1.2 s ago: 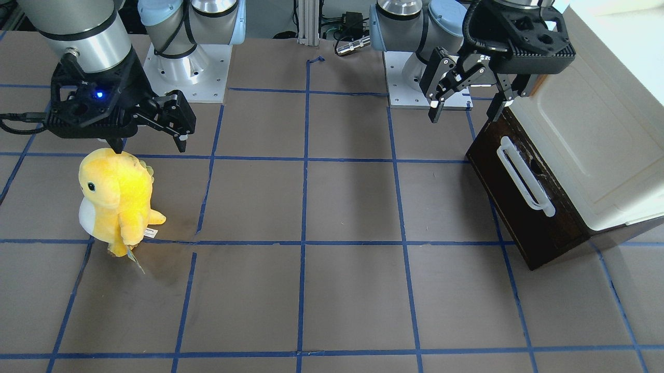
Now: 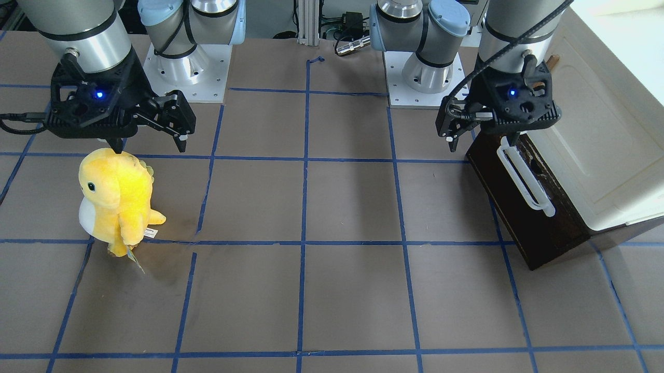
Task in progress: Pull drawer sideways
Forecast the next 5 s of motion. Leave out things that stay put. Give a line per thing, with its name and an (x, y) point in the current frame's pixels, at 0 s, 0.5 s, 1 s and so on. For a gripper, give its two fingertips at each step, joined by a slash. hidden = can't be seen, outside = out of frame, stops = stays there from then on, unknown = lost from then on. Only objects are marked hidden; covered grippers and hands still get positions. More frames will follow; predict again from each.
robot's left gripper: (506, 144)/(453, 150) (494, 173)/(449, 183) (503, 178)/(460, 192) (514, 177)/(473, 190) (515, 178)/(477, 191) (519, 182)/(484, 196) (531, 178)/(496, 191) (537, 173)/(503, 184) (538, 172)/(506, 183) stops

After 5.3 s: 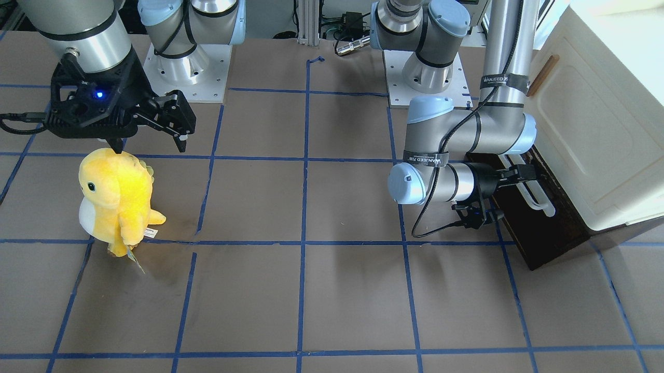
robot's left gripper: (538, 174)/(513, 182) (536, 176)/(515, 183) (537, 177)/(516, 183) (535, 178)/(517, 183) (532, 178)/(519, 183) (530, 179)/(521, 182) (530, 180)/(522, 183) (530, 182)/(521, 185) (526, 183)/(517, 186) (521, 184)/(513, 187) (512, 190)/(504, 193)

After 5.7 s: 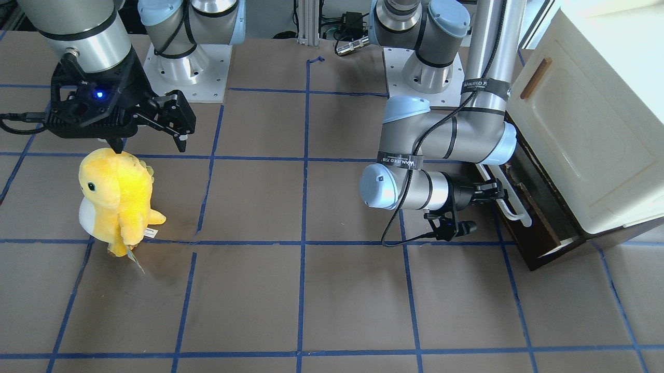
robot's left gripper: (505, 195)/(497, 198) (500, 197)/(491, 200) (496, 200)/(487, 203) (491, 204)/(485, 206) (487, 205)/(485, 206) (491, 201)/(478, 205) (491, 199)/(478, 202) (494, 200)/(480, 203) (494, 197)/(481, 200) stops

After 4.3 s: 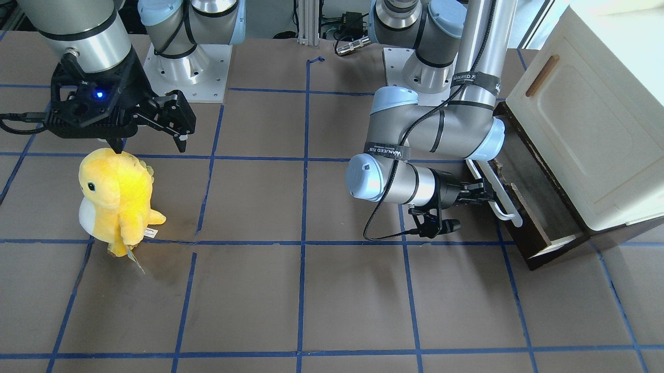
dark brown drawer with white handle: (533, 184) (533, 184) (533, 184) (534, 185) (534, 185) (531, 185) (525, 185) (522, 186) stops
robot's left gripper: (496, 195)/(483, 199) (496, 194)/(482, 198) (499, 194)/(486, 197) (499, 194)/(488, 197) (498, 196)/(490, 198) (497, 198)/(488, 200) (485, 196)/(477, 198) (482, 194)/(471, 197) (491, 191)/(463, 198) (491, 197)/(460, 205) (475, 188)/(428, 196)

